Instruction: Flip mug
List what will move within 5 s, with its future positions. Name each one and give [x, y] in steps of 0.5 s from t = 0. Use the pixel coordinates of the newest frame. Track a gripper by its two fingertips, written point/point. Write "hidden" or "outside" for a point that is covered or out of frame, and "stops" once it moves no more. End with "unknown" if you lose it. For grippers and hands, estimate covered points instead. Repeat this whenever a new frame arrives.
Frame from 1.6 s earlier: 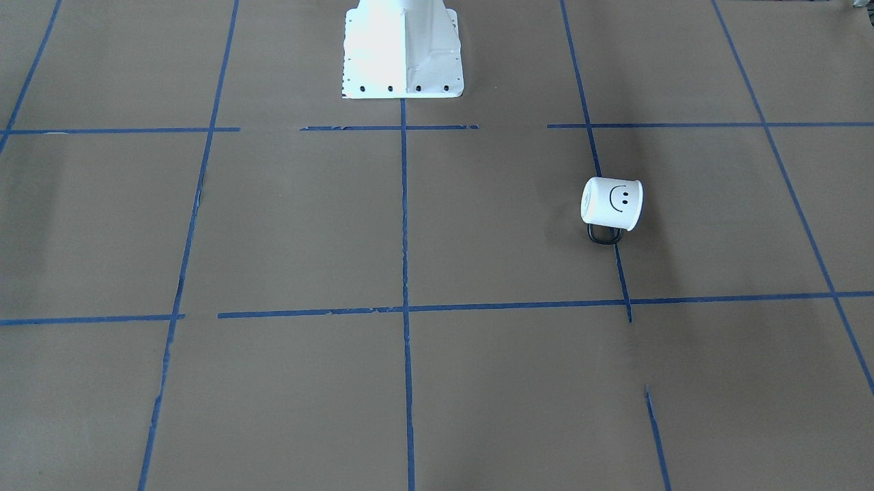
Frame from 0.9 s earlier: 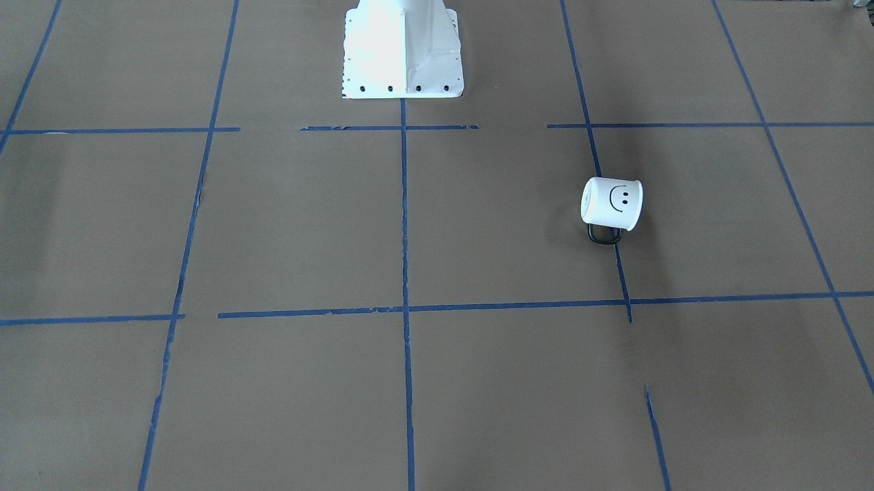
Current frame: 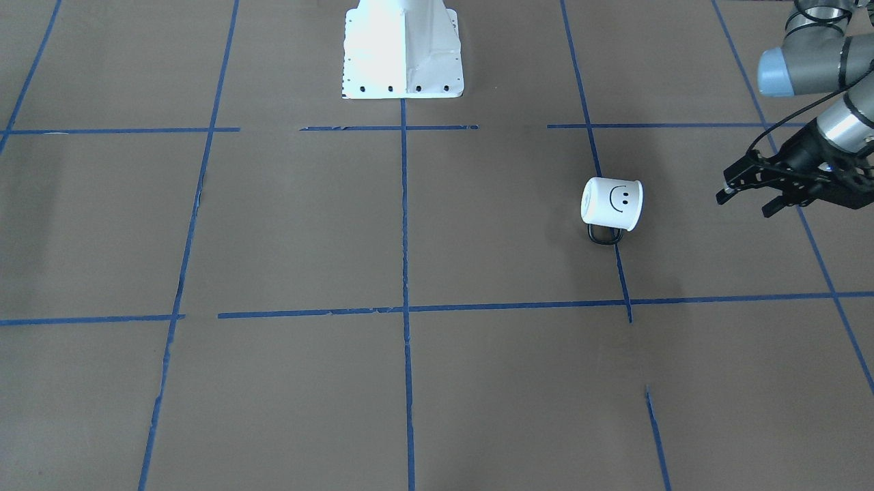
white smiley mug with black handle: [612, 206] [612, 206] [612, 206] [609, 202] [605, 198] [569, 197] [523, 206] [481, 219] [434, 221] [413, 210] [410, 203]
robot's left gripper: [761, 214]/[718, 201] [709, 220]/[677, 203] [682, 213]/[658, 192] [642, 213]/[623, 191] [610, 203]/[602, 192] [562, 183]/[560, 179] [517, 194]/[516, 192] [466, 208]/[464, 208] [411, 220]/[409, 221] [398, 218]/[396, 219] [400, 202]/[379, 213]

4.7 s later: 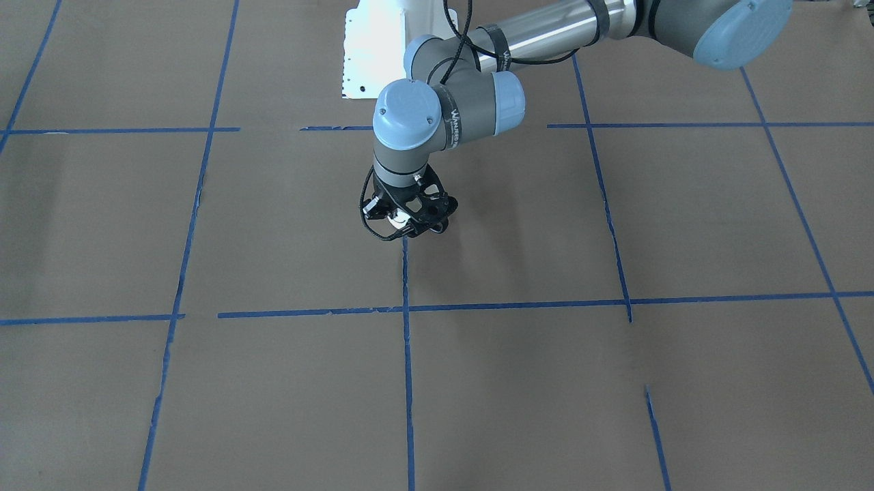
robot's left gripper: [395, 213]/[392, 214] [417, 187]/[380, 206] [583, 194]/[532, 202] [857, 204]/[793, 199] outside outside outside stops

